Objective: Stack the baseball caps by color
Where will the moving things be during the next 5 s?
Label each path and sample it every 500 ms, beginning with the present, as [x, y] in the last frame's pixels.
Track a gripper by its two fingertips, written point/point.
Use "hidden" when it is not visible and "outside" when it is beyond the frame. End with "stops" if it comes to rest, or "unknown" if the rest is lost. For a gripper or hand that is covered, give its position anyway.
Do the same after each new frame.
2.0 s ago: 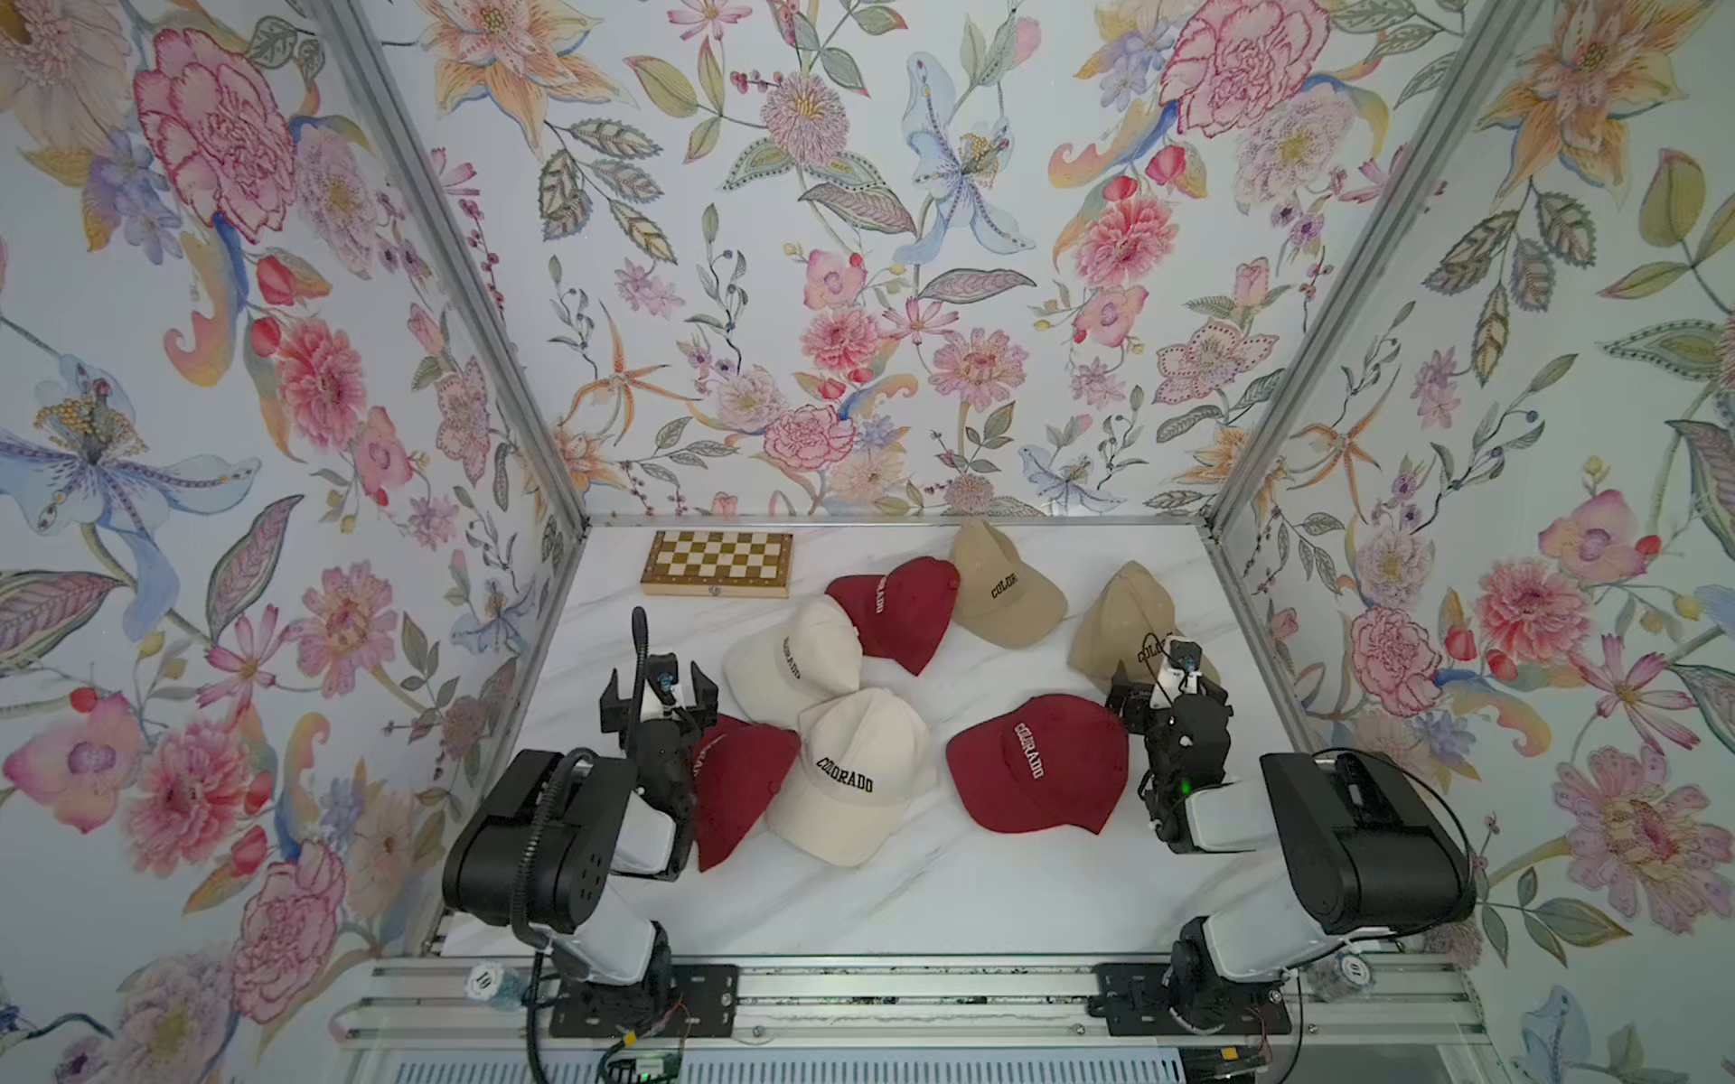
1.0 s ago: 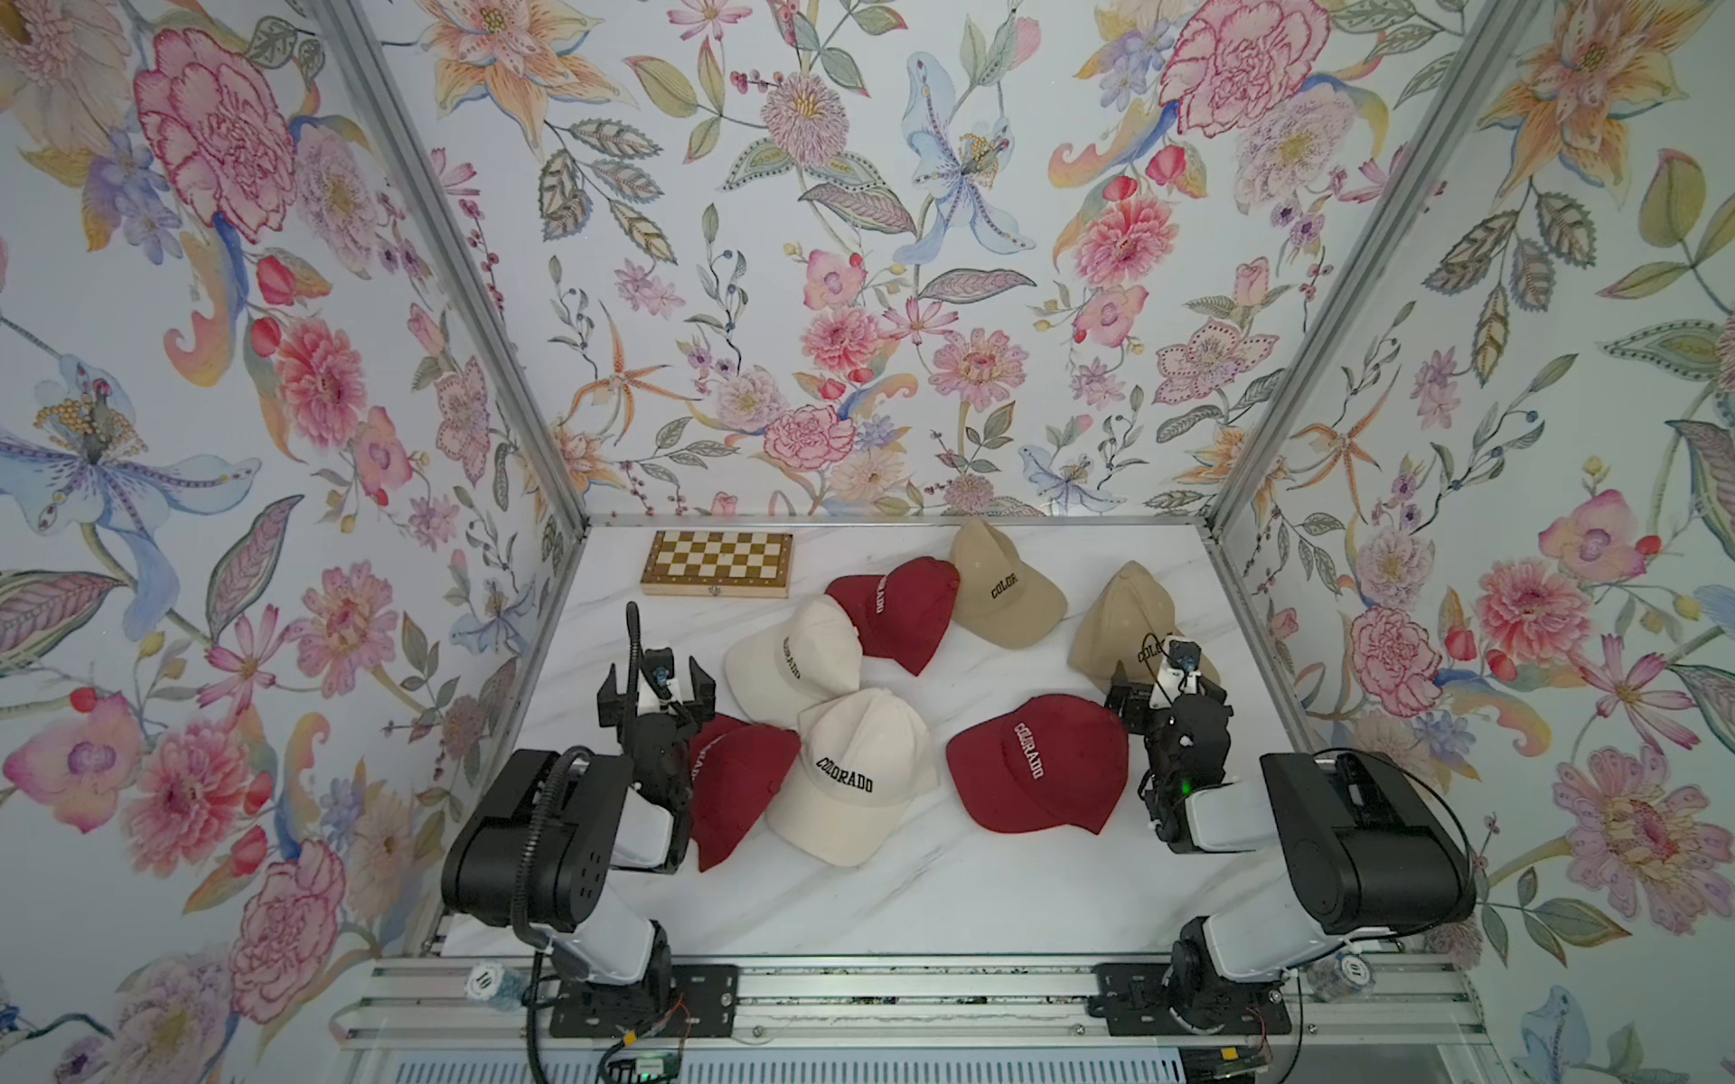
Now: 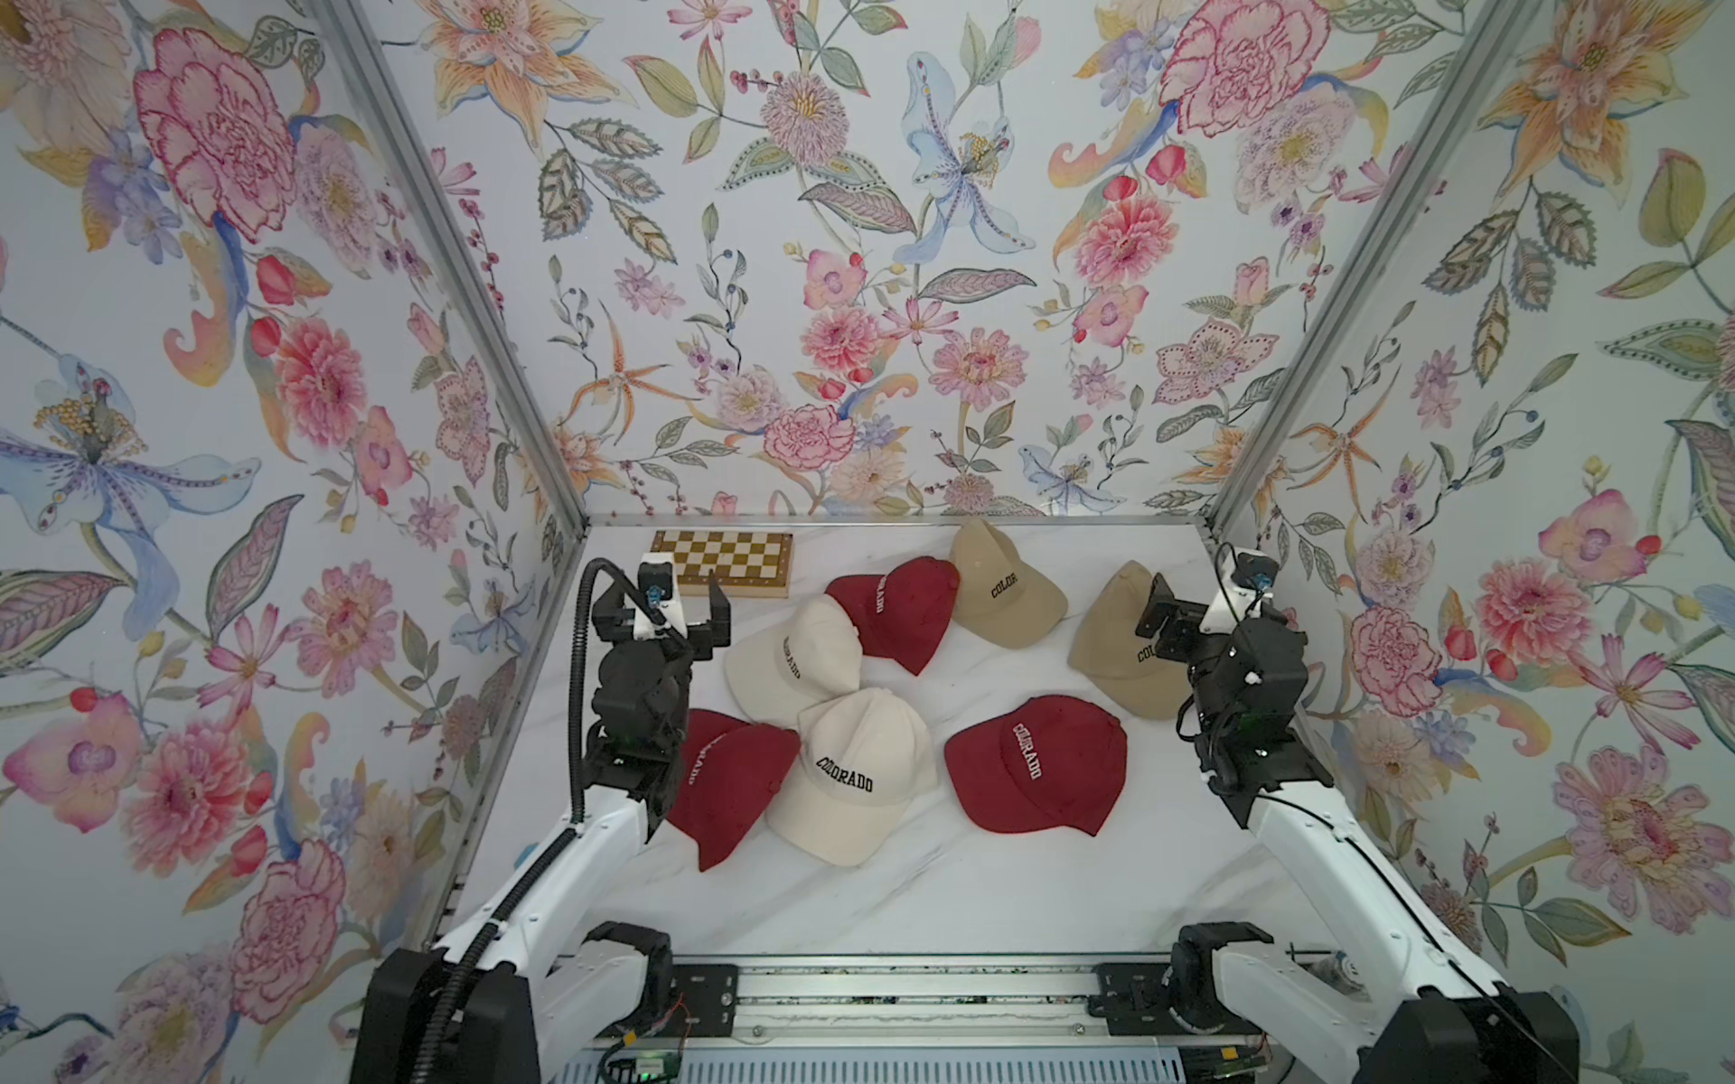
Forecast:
red Colorado cap: [1038, 762] [1038, 762] [1038, 762] [1038, 760] [1047, 741] [1074, 681] [1045, 688] [1034, 670] [1029, 603] [1024, 536] [1022, 523]
robot's left gripper: [632, 574]/[715, 575] [798, 607]/[862, 649] [867, 643]/[919, 696] [885, 640]/[935, 696] [891, 627]/[940, 684] [981, 555]/[1001, 641] [1028, 605]/[1018, 689] [1028, 638]/[1023, 672] [1022, 648]/[1022, 650] [995, 554]/[996, 555] [983, 521]/[984, 521]
robot's right gripper: [1157, 578]/[1237, 593] [1112, 674]/[1169, 697] [1089, 703]/[1133, 728] [1090, 716]/[1106, 726] [1099, 682]/[1103, 684] [1052, 628]/[1057, 626] [1028, 640]/[1032, 635] [1019, 647]/[1022, 641] [1031, 645]/[1071, 603] [1085, 663]/[1117, 667] [1080, 638]/[1097, 632]

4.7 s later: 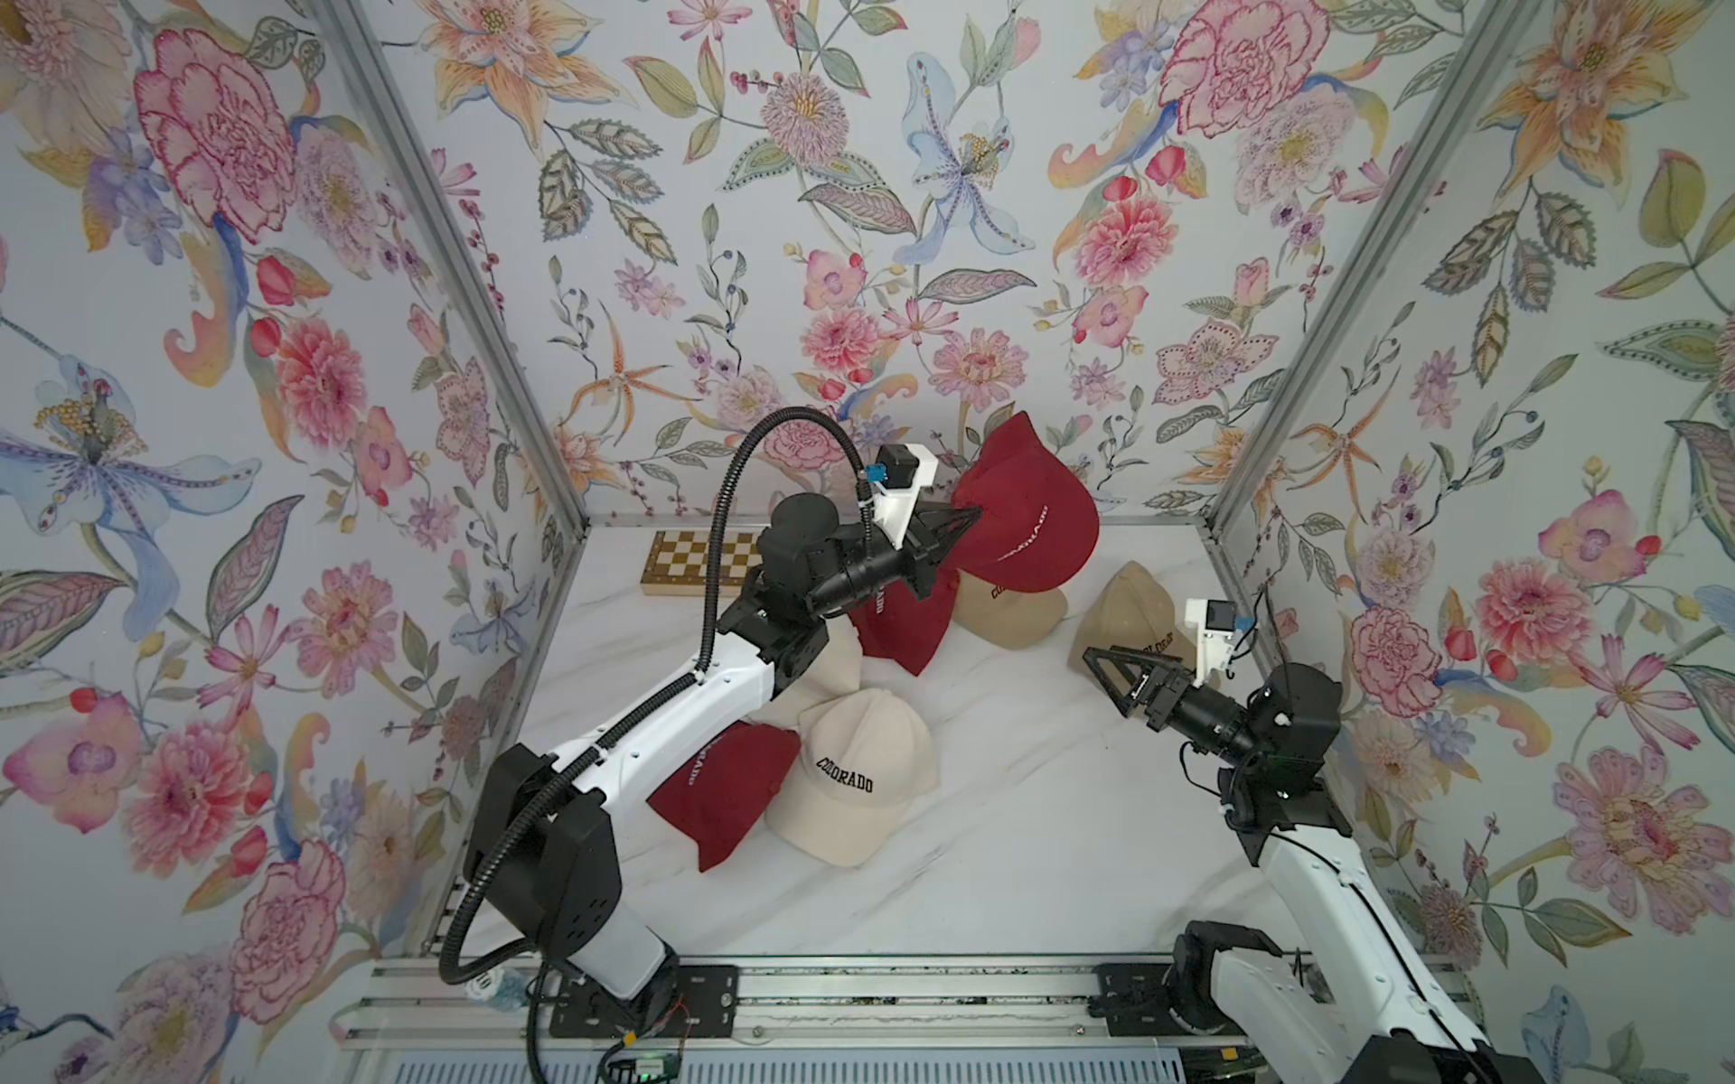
red Colorado cap: [1022, 509] [1022, 533] [1022, 556] [1027, 550] [1025, 545] [1013, 558] [1003, 569] [1003, 573] [1003, 578] [1003, 583] [933, 556]
robot's left gripper: [980, 511]/[981, 512] [982, 530]/[983, 531] [989, 542]/[989, 543] [985, 558]/[986, 559] [932, 544]/[977, 590] [899, 529]/[932, 584] [916, 549]/[937, 596] [921, 552]/[936, 589] [927, 572]/[930, 577] [929, 569]/[931, 572] [962, 531]/[965, 534]
robot's right gripper: [1087, 652]/[1109, 650] [1082, 619]/[1097, 612] [1070, 594]/[1079, 589] [1071, 581]/[1071, 581] [1091, 591]/[1092, 590] [1088, 608]/[1088, 608] [1077, 608]/[1078, 607] [1071, 610]/[1072, 609] [1069, 612]/[1070, 612] [1073, 608]/[1073, 607] [1050, 617]/[1095, 597]

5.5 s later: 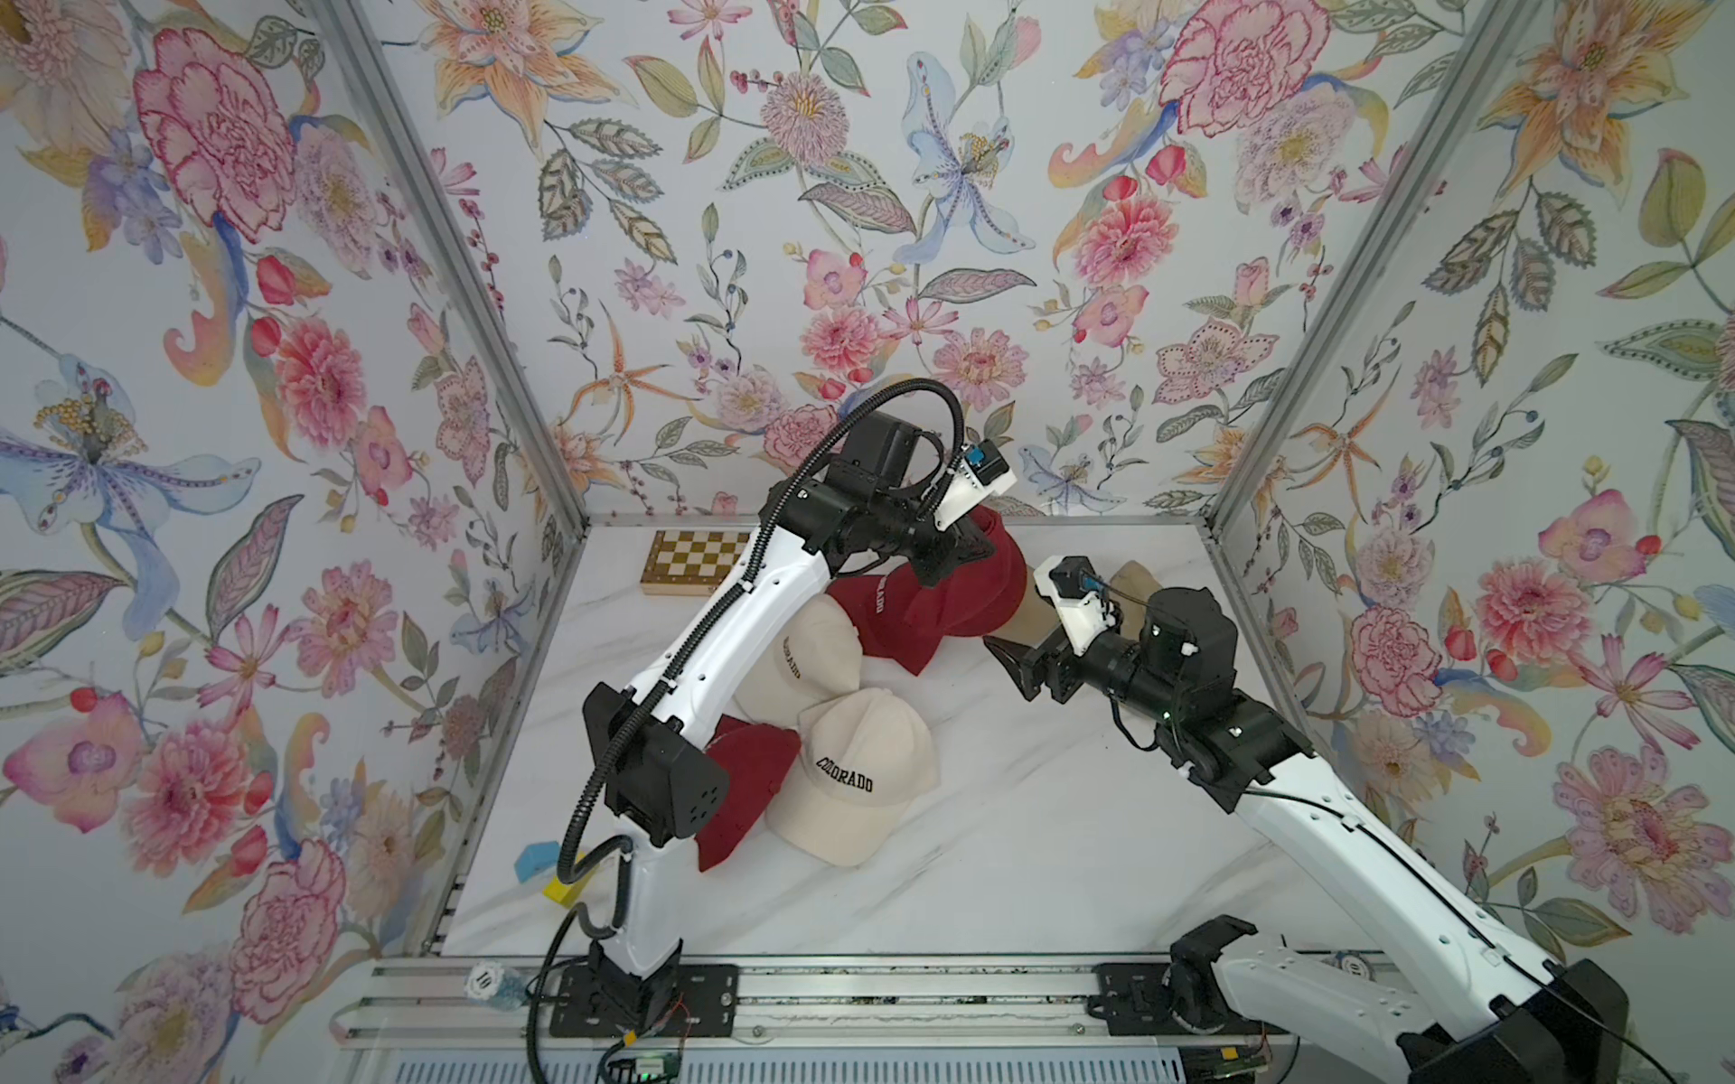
red Colorado cap: [968, 575] [964, 609] [955, 618] [954, 621] [957, 628] [992, 640] [1020, 677] [1007, 734] [981, 741] stops
robot's left gripper: [991, 548]/[993, 552] [998, 579]/[999, 583] [996, 586]/[998, 589] [1003, 592]/[1005, 596] [996, 596]/[998, 599] [978, 538]/[1008, 599] [809, 553]/[878, 601] [798, 611]/[867, 651] stops
robot's right gripper: [985, 638]/[1035, 591] [973, 612]/[1017, 571] [978, 596]/[995, 579] [959, 612]/[995, 573] [982, 602]/[984, 599] [994, 611]/[997, 608] [1049, 629]/[1052, 628] [1035, 694]/[1038, 694] [991, 693]/[994, 693] [985, 684]/[987, 684] [1002, 690]/[1006, 689]

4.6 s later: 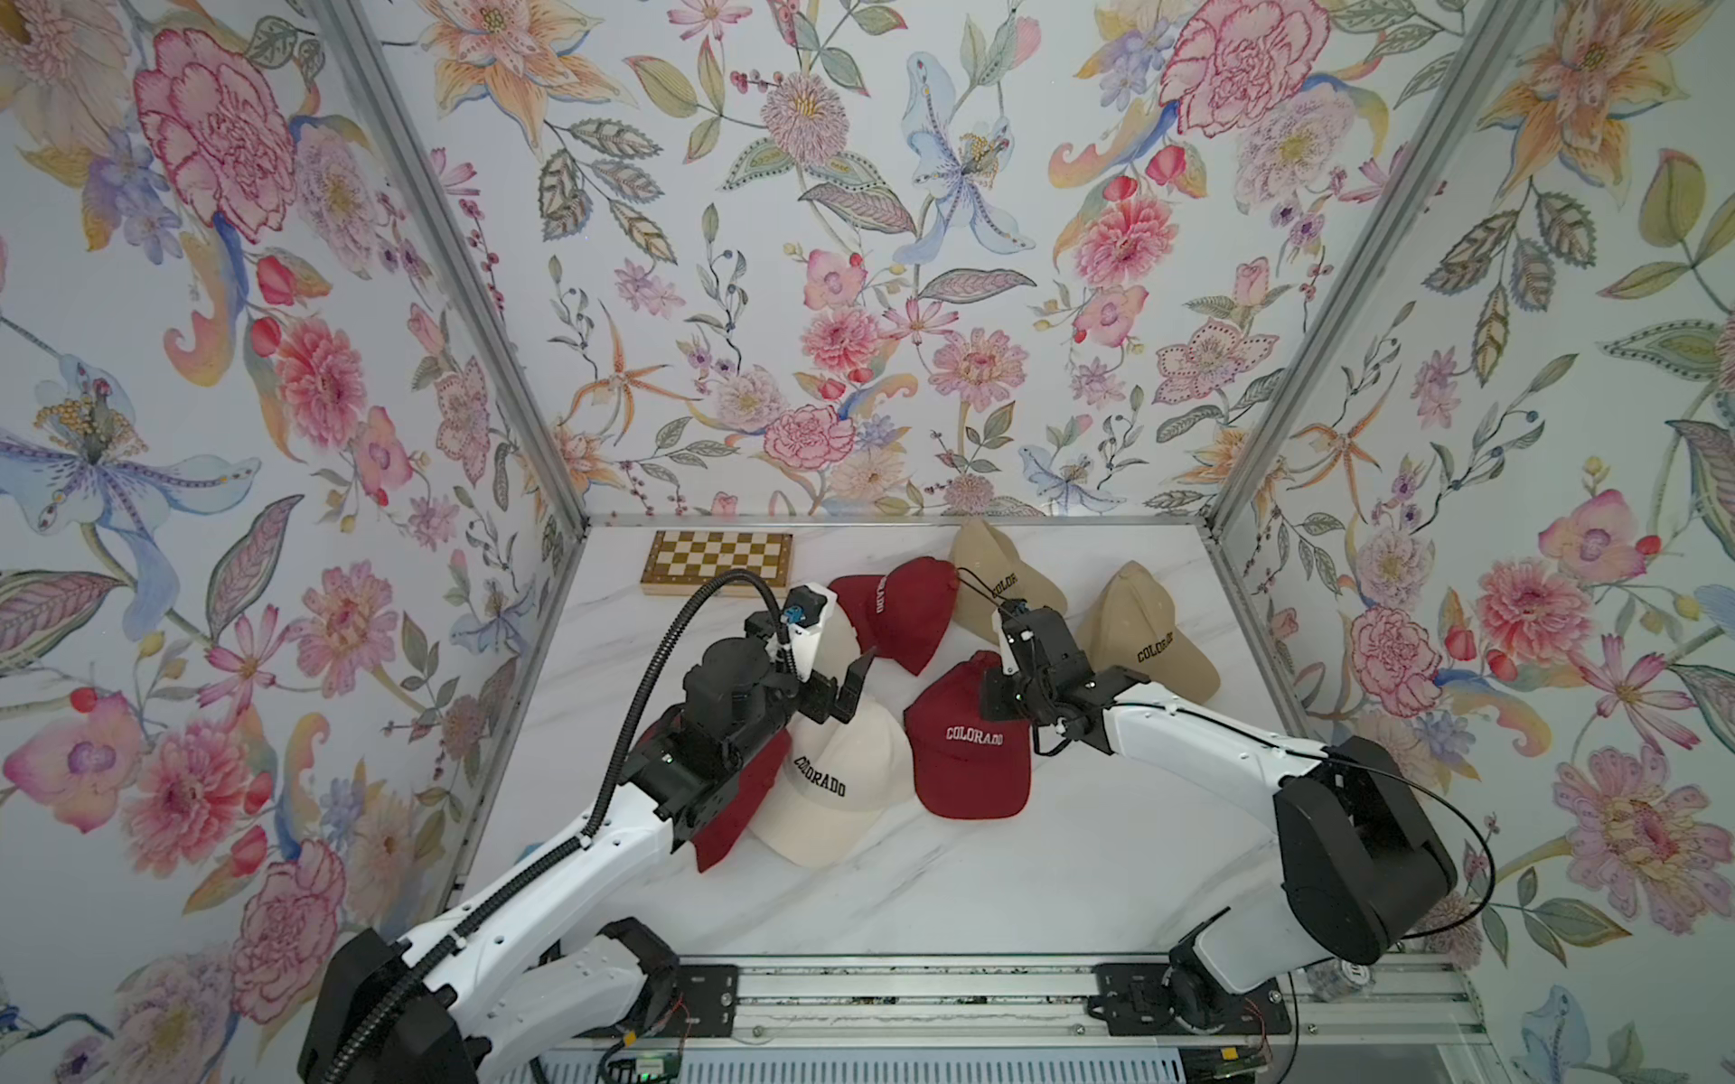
red Colorado cap: [897, 610] [897, 610] [897, 610] [897, 610] [897, 610] [897, 603] [902, 565] [920, 567] [935, 602] [930, 653] [941, 667]
robot's left gripper: [808, 613]/[875, 651] [807, 613]/[874, 651] [798, 600]/[867, 640] [795, 593]/[864, 634] [807, 605]/[872, 647] [806, 607]/[871, 649] [805, 603]/[869, 648] [809, 549]/[876, 602] [854, 546]/[906, 615] [916, 558]/[941, 643] [936, 605]/[943, 687]
robot's right gripper: [986, 687]/[989, 686] [999, 690]/[1008, 689] [982, 652]/[1044, 644] [920, 593]/[972, 593] [922, 580]/[957, 590] [926, 575]/[934, 578] [914, 508]/[917, 509] [914, 526]/[917, 525] [938, 558]/[940, 556] [925, 625]/[927, 622] [937, 644]/[938, 639]

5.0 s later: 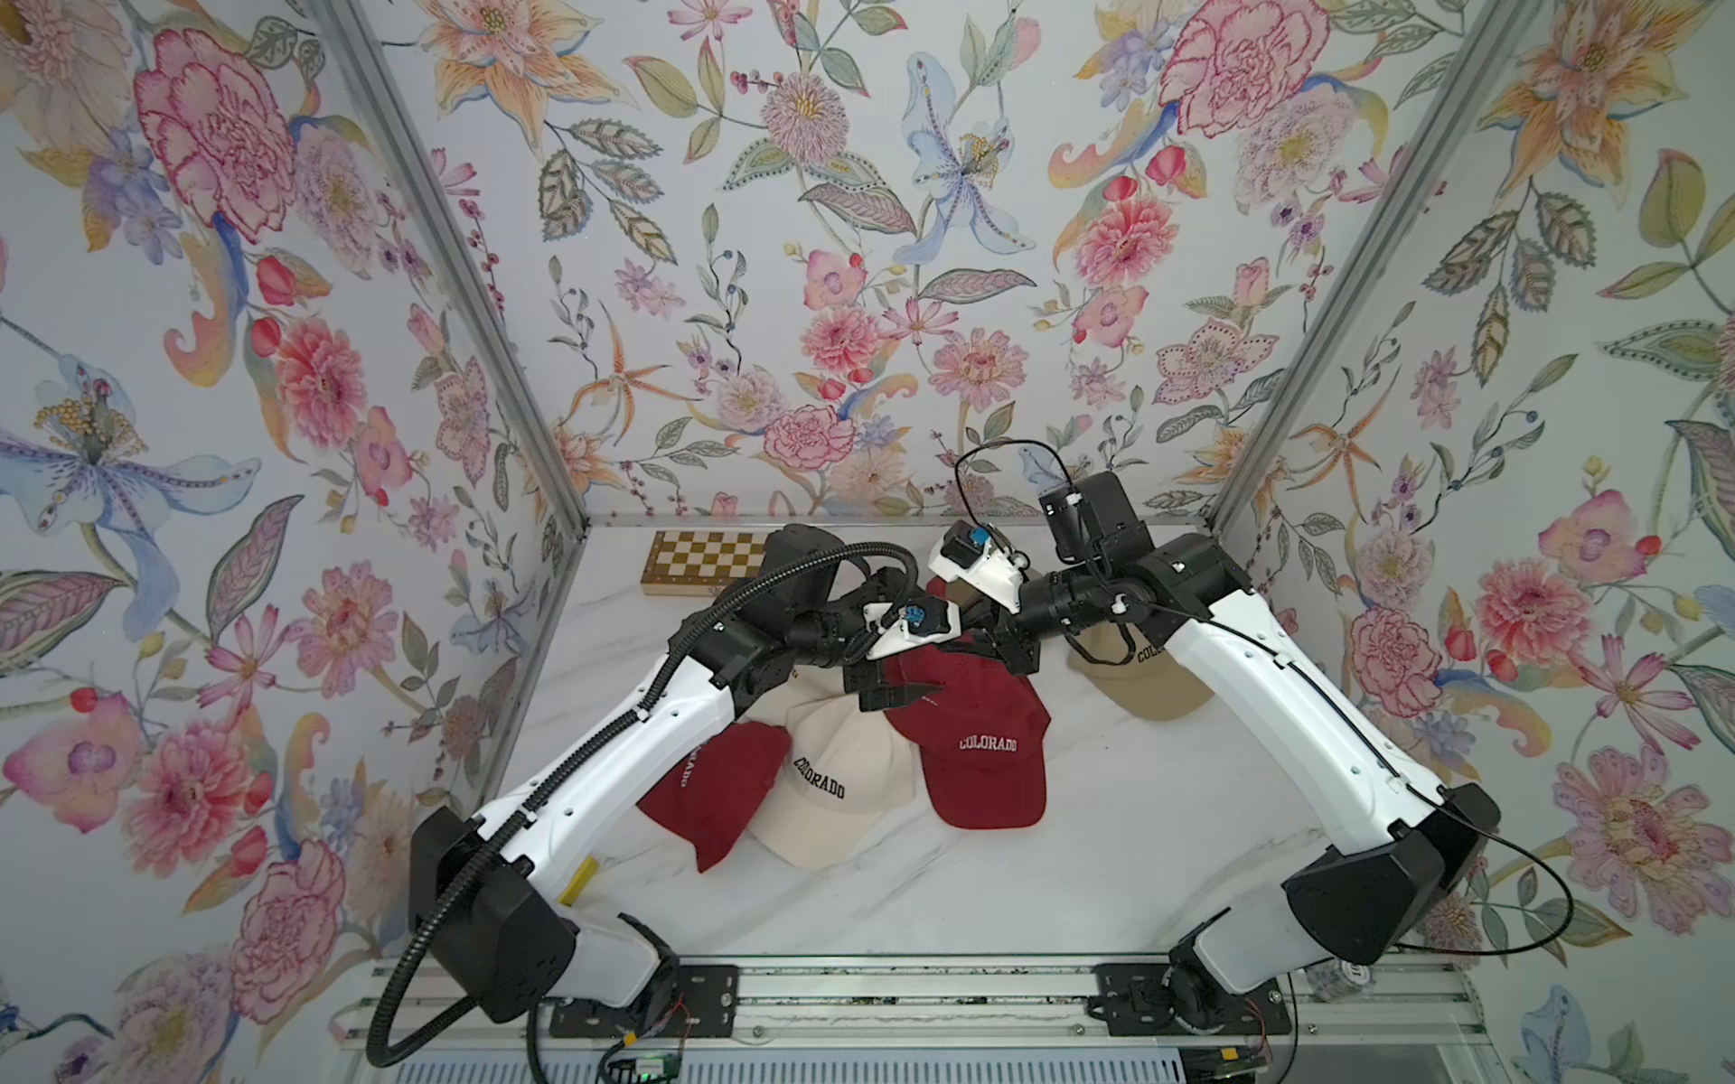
red Colorado cap: [941, 667] [938, 684] [934, 689] [942, 616] [956, 520] [958, 505] [962, 523] [968, 556] [970, 575] [968, 581] [968, 589]
robot's left gripper: [936, 605]/[943, 687] [941, 618]/[945, 675] [944, 646]/[944, 648] [930, 573]/[931, 575] [900, 489]/[902, 490] [898, 484]/[900, 485] [898, 508]/[900, 509] [821, 481]/[881, 529] [876, 525]/[906, 594] [887, 564]/[901, 601] [895, 586]/[896, 590]
robot's right gripper: [937, 644]/[938, 639] [942, 649]/[942, 644] [948, 643]/[949, 638] [1031, 583]/[1076, 548] [1021, 611]/[1044, 584] [985, 603]/[998, 575] [984, 577]/[985, 575] [1010, 606]/[1010, 604] [1009, 630]/[1009, 628] stops

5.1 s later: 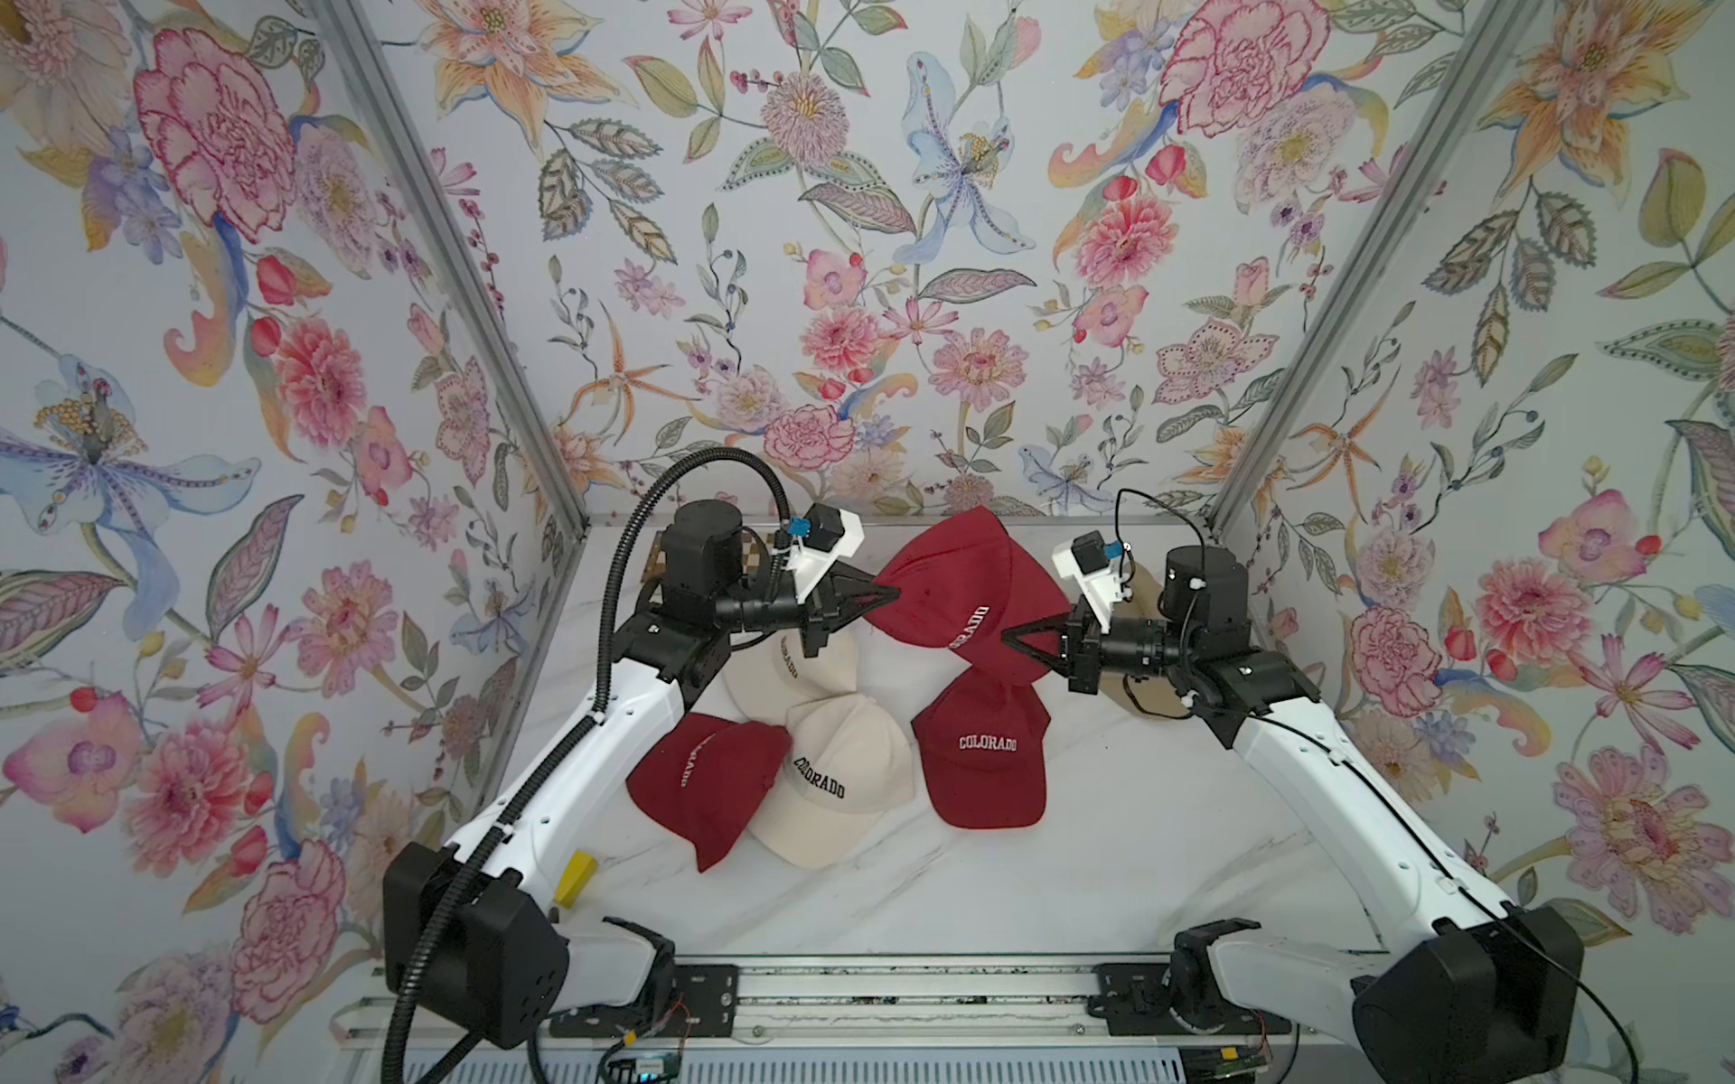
red Colorado cap: [968, 591] [972, 589] [972, 588] [972, 591] [924, 605] [899, 607] [912, 598] [927, 604] [932, 628] [926, 627] [945, 624]
robot's left gripper: [896, 590]/[896, 592] [895, 596]/[898, 609] [890, 581]/[901, 618] [893, 591]/[897, 606] [894, 583]/[895, 587] [891, 511]/[894, 514] [932, 533]/[934, 536] [956, 555]/[958, 559] [967, 575]/[969, 579] stops
robot's right gripper: [1005, 634]/[1006, 633] [1006, 635]/[1007, 634] [1009, 633]/[1010, 631] [1009, 634]/[1010, 633] [1003, 638]/[1026, 617] [1020, 613]/[1063, 582] [986, 652]/[1025, 598] [970, 636]/[1005, 579] [940, 612]/[972, 563] [943, 598]/[963, 567] [959, 592]/[961, 589]

